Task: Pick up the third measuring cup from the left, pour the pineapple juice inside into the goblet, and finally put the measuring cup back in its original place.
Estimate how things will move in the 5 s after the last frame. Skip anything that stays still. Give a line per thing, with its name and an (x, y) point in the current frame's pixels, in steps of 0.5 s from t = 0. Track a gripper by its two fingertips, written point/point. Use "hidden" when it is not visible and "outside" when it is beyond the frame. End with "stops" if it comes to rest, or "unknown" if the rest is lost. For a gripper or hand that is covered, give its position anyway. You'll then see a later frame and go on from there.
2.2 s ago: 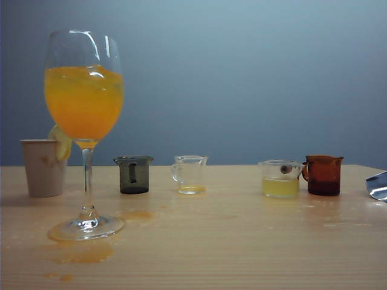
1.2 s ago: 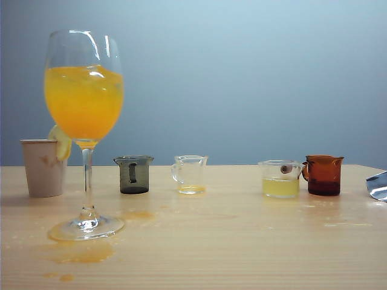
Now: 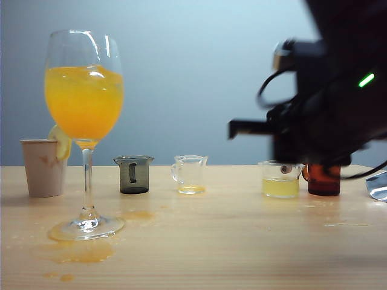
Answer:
clear measuring cup with wooden handle: (281, 179) (278, 178) (276, 177) (275, 177) (272, 177) (253, 137) (218, 72) (166, 36) (144, 32) (142, 26) (139, 16)
robot's right gripper: (282, 150)/(288, 150) (247, 164)/(300, 169) (251, 181)/(300, 183) (249, 183)/(294, 186) (250, 181)/(280, 183) (225, 152)/(253, 153) (196, 76)/(222, 82) (124, 35)/(156, 46) (115, 42)/(146, 46) (114, 39)/(143, 37) (111, 14)/(141, 14)

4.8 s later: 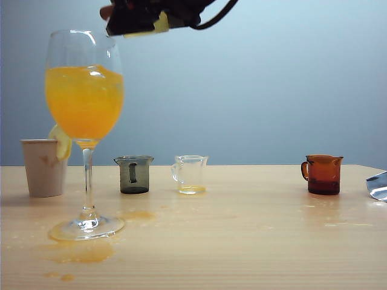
clear measuring cup with wooden handle: (142, 16) (135, 15) (129, 14) (123, 11) (122, 12) (121, 13) (119, 14) (119, 16) (119, 17) (119, 17) hidden
robot's right gripper: (113, 26)/(143, 25) (109, 23)/(138, 19) (104, 28)/(129, 17) (100, 29)/(122, 12) (104, 32)/(122, 11) (104, 32)/(120, 8) (103, 34)/(117, 7) (105, 34)/(116, 4) (106, 34)/(113, 2) (107, 28)/outside (101, 14)/outside

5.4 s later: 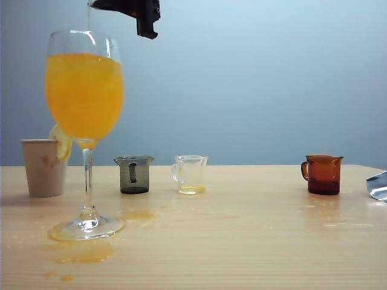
clear measuring cup with wooden handle: hidden hidden hidden hidden (248, 87) (248, 153) (247, 168) (252, 174) (247, 177) (251, 175) (250, 178)
robot's right gripper: (96, 0)/outside outside outside outside (242, 107)/(275, 109) (232, 166)/(262, 170) (229, 171)/(257, 171) (233, 179)/(261, 179) (222, 182)/(265, 182) (223, 173)/(267, 175) (224, 174)/(268, 176)

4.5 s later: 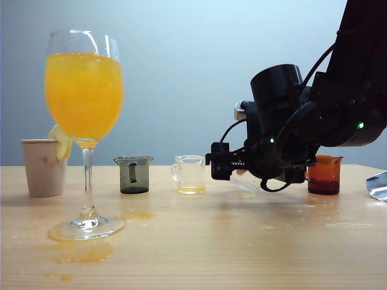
robot's right gripper: (223, 171)/(266, 174) (225, 174)/(268, 175) (225, 152)/(272, 156) (259, 70)/(261, 71) outside outside outside outside outside stops

